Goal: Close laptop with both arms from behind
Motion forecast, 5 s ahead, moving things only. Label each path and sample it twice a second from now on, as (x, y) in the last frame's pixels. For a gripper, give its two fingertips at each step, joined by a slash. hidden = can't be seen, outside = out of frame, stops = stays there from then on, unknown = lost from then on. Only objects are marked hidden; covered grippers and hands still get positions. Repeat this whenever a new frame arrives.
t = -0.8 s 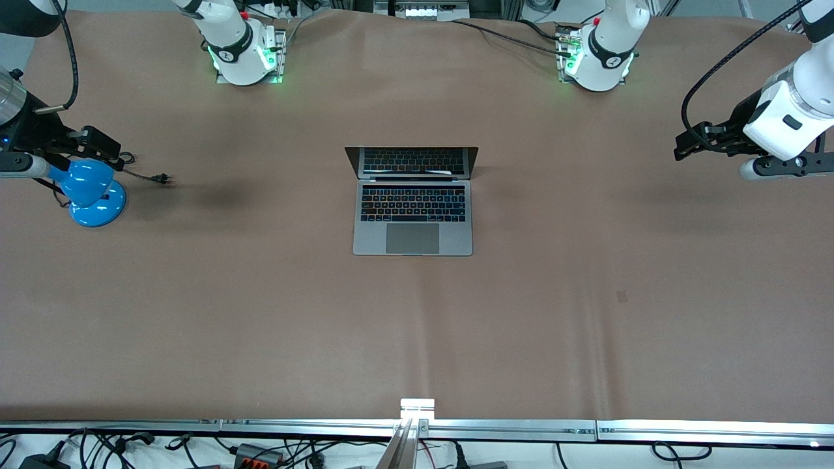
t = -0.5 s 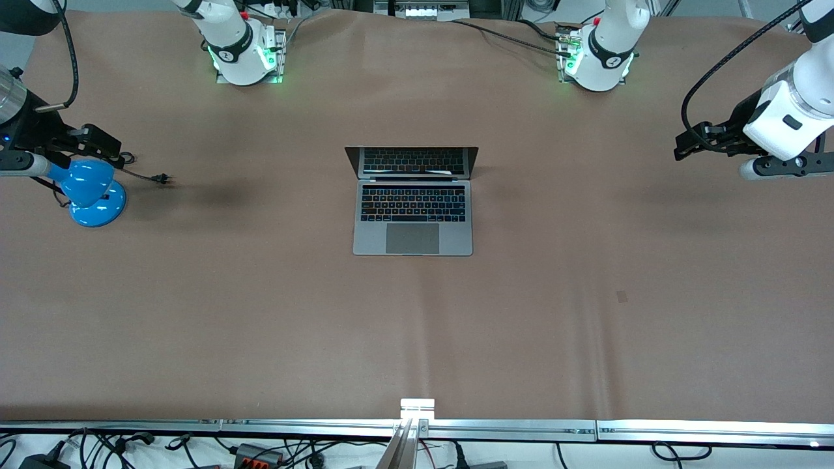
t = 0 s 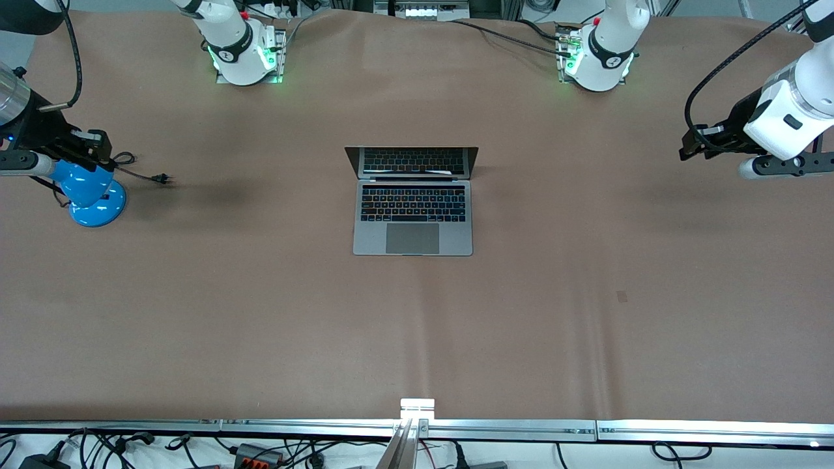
robot's left gripper: (681, 156)/(706, 154) (645, 155)/(645, 155) (542, 143)/(543, 143) (479, 117)/(479, 117) (460, 136)/(460, 136) (454, 164)/(454, 164) (457, 193)/(457, 193) (458, 211)/(459, 211) (457, 217)/(457, 217) (460, 221)/(460, 221) (509, 214)/(510, 214)
robot's right gripper: (94, 168)/(112, 168) (115, 161)/(116, 161) (223, 136)/(224, 136) (313, 110)/(314, 110) (352, 116)/(352, 116) (359, 139)/(360, 139) (371, 175)/(371, 175) (368, 211)/(368, 211) (370, 219)/(370, 219) (351, 232)/(351, 232) (278, 220)/(278, 220)

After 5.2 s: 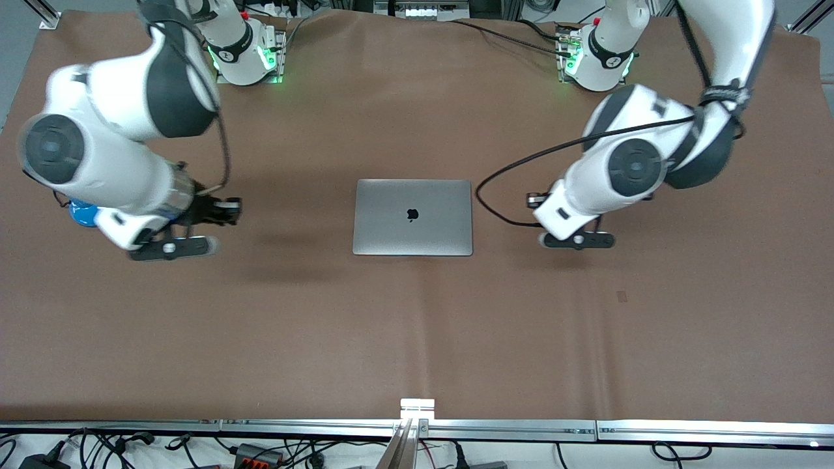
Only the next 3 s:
robot's left gripper: (544, 207)/(545, 207) (630, 192)/(639, 192) (669, 174)/(710, 169) (678, 168)/(728, 163) stops
robot's right gripper: (224, 221)/(233, 220) (141, 225)/(187, 224) (81, 232)/(130, 234) (52, 220)/(104, 221) (65, 184)/(115, 185) (67, 166)/(116, 167) (70, 165)/(119, 166)

